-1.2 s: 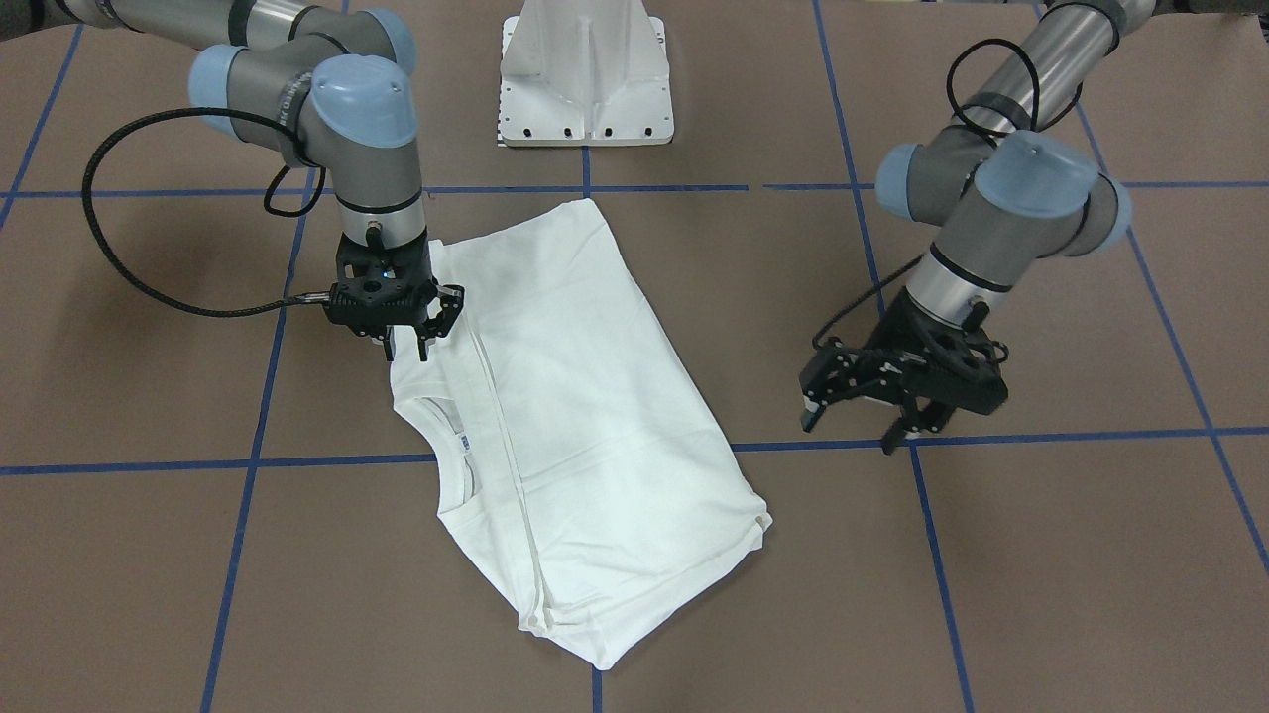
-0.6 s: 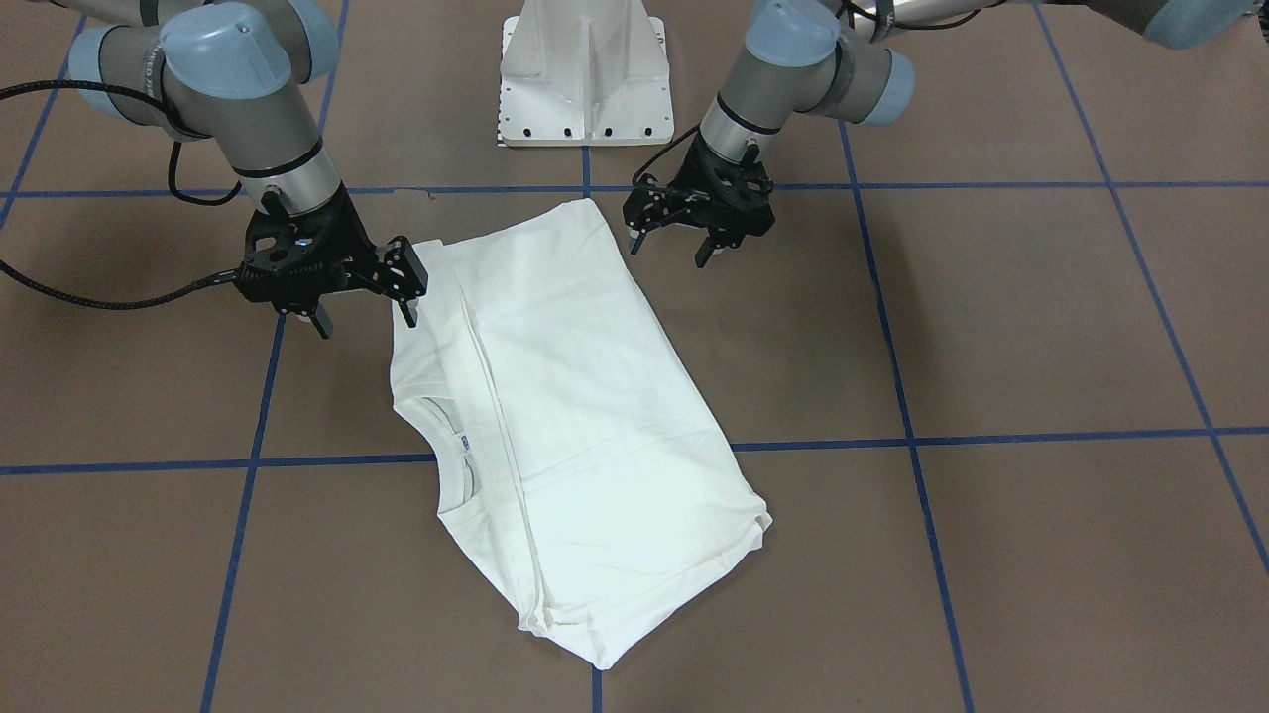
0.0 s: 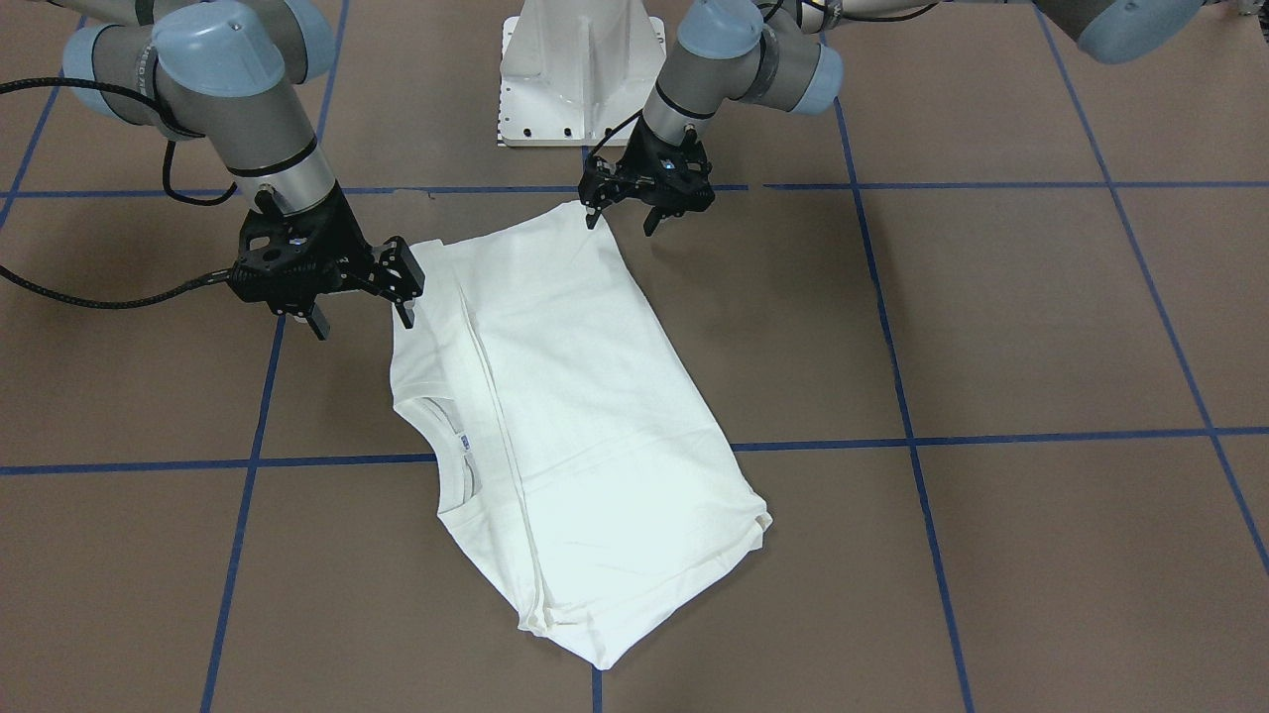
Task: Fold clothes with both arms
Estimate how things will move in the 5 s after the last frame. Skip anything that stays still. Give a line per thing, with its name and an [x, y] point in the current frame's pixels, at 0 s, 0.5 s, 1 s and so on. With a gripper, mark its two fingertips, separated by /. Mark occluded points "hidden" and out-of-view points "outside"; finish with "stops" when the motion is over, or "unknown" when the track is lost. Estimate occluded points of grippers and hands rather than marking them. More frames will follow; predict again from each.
white T-shirt: [573, 434] [573, 434] [573, 434] [573, 434] [577, 430] [581, 426] [581, 426] [581, 426] [581, 424] [579, 404] [575, 373]
robot's left gripper: [644, 233]/[590, 226] [623, 232]/[578, 228] [608, 220]/[569, 217] [585, 220]/[581, 220] [607, 210]/[607, 210] [625, 207]/[624, 207] [625, 206]/[624, 206] [626, 206]/[625, 206] [626, 206]/[625, 205] [623, 199]/[622, 199] [634, 145]/[633, 145]
robot's right gripper: [408, 325]/[330, 336] [406, 327]/[328, 337] [404, 327]/[326, 337] [401, 330]/[324, 338] [417, 322]/[345, 321] [455, 291]/[393, 280] [461, 276]/[407, 262] [462, 269]/[413, 256] [451, 267]/[435, 263] [456, 256]/[453, 256] [451, 175]/[447, 174]

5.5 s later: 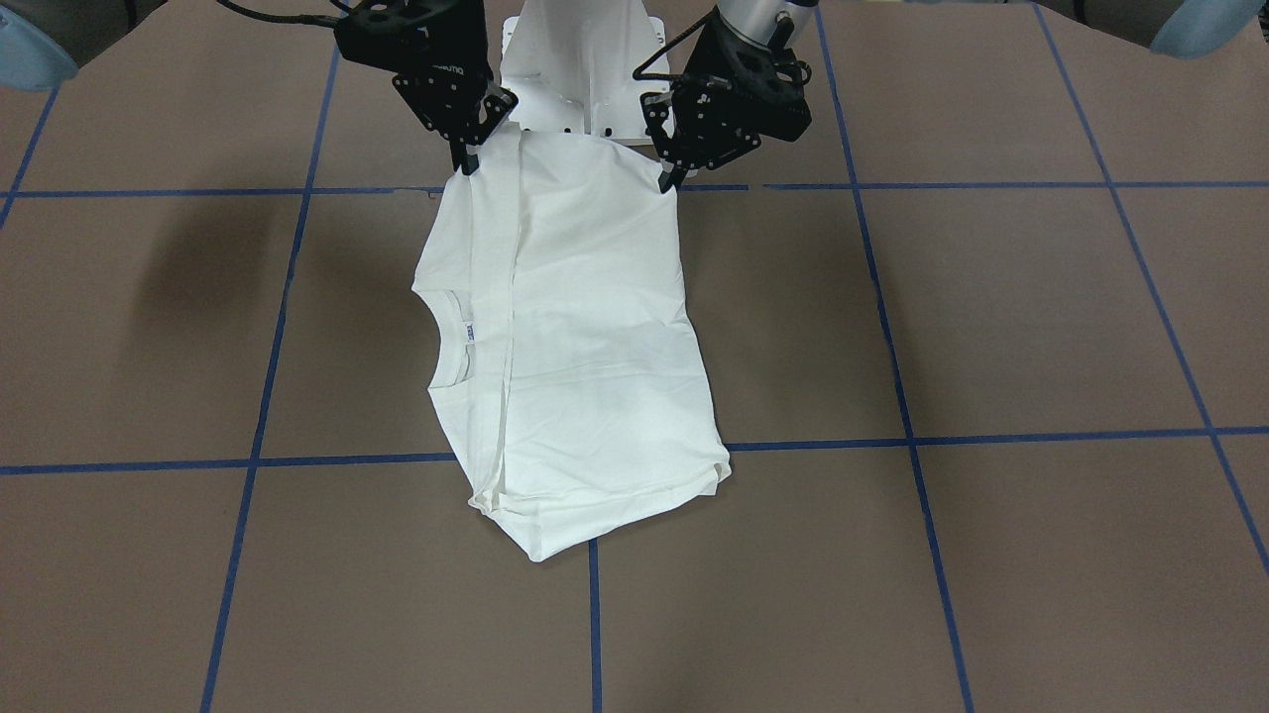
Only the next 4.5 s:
white T-shirt: [571, 343] [575, 385] [579, 426] [582, 463] stops
robot's left gripper: [665, 191]/[664, 191] [676, 339]/[675, 339] [702, 482]/[701, 482] [765, 517]/[720, 512] [961, 488]/[875, 461] outside/[1187, 410] outside outside stops
robot's right gripper: [468, 173]/[464, 172] [494, 322]/[490, 321] [504, 473]/[500, 471] [505, 528]/[464, 513] [407, 536]/[316, 519] [48, 486]/outside outside outside outside outside

